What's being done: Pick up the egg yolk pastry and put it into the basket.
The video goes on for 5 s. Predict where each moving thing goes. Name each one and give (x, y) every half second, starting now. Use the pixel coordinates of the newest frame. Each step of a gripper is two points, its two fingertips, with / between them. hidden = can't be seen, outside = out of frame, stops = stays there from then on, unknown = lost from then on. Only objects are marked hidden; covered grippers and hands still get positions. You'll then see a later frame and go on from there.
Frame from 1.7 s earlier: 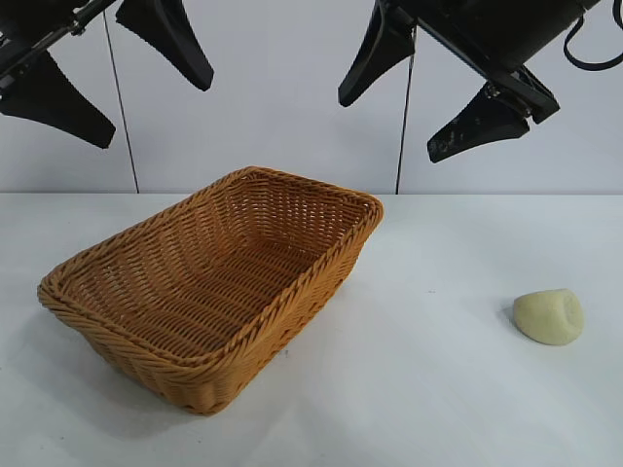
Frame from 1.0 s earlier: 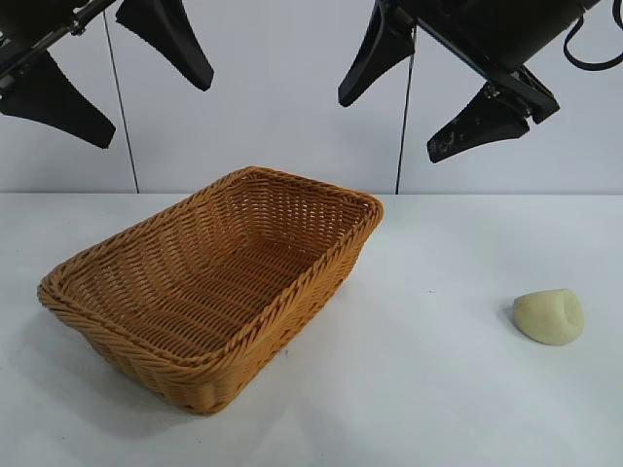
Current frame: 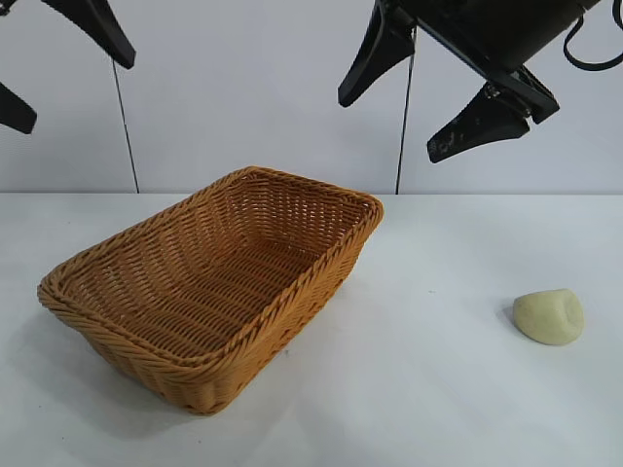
brown wicker basket: (210, 286) (210, 286) (210, 286) (210, 286) (210, 286) (210, 286) (213, 263) (216, 239) (224, 223) (254, 254) (286, 280)
left gripper: (30, 129)/(129, 65) (17, 206)/(121, 134) (4, 282)/(113, 203) (20, 354)/(131, 263) (49, 371)/(149, 281) (66, 390)/(158, 304) (67, 334)/(123, 283) (67, 274)/(87, 260) (65, 227)/(90, 225) (100, 232)/(124, 236) (136, 251)/(161, 259)

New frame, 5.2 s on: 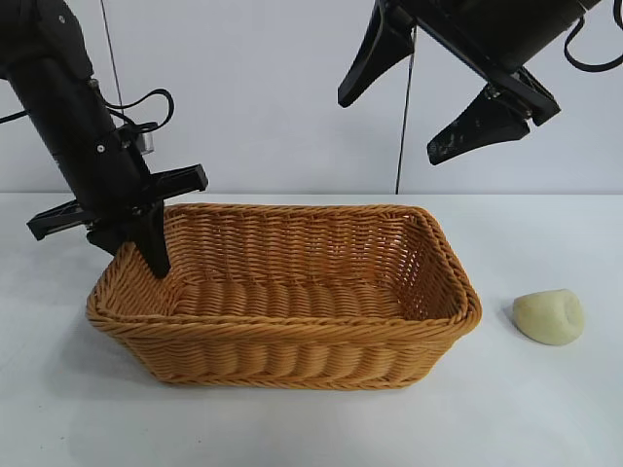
left gripper: (138, 270)/(163, 277) (112, 275)/(196, 261) (68, 161)/(158, 151) (3, 158)/(69, 150) (0, 150)/(23, 144) outside outside outside outside outside outside
right gripper: (343, 104)/(431, 160) (343, 104)/(431, 160) (343, 104)/(431, 161) (343, 104)/(431, 161) (343, 105)/(431, 161) (343, 106)/(431, 162) (343, 106)/(431, 163) (345, 106)/(434, 162) (396, 109)/(495, 137) (506, 179)/(612, 190) (498, 297)/(599, 299)

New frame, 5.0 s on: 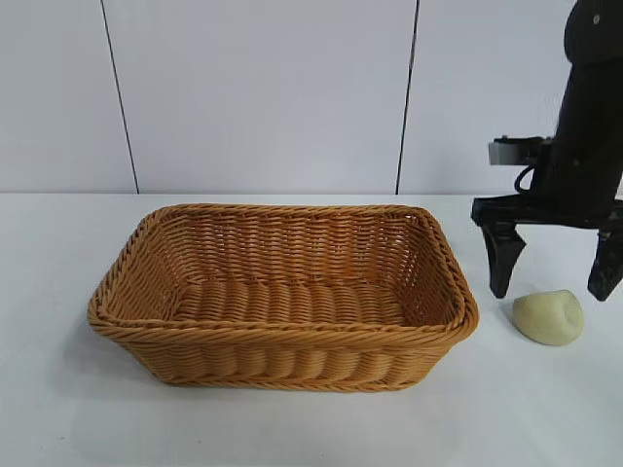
pale yellow egg yolk pastry: (548, 316) (546, 315) (542, 246) (512, 166) (421, 185) (306, 242) (283, 299) stops
right gripper: (498, 297)/(599, 299) (525, 314)/(572, 304) (531, 252)/(565, 234) (500, 171)/(535, 154) (409, 191)/(443, 173) (296, 250)/(326, 232) (250, 285)/(318, 271) (232, 198)/(330, 184) (355, 138)/(443, 136) (503, 129)/(591, 135) (553, 172)/(621, 178)

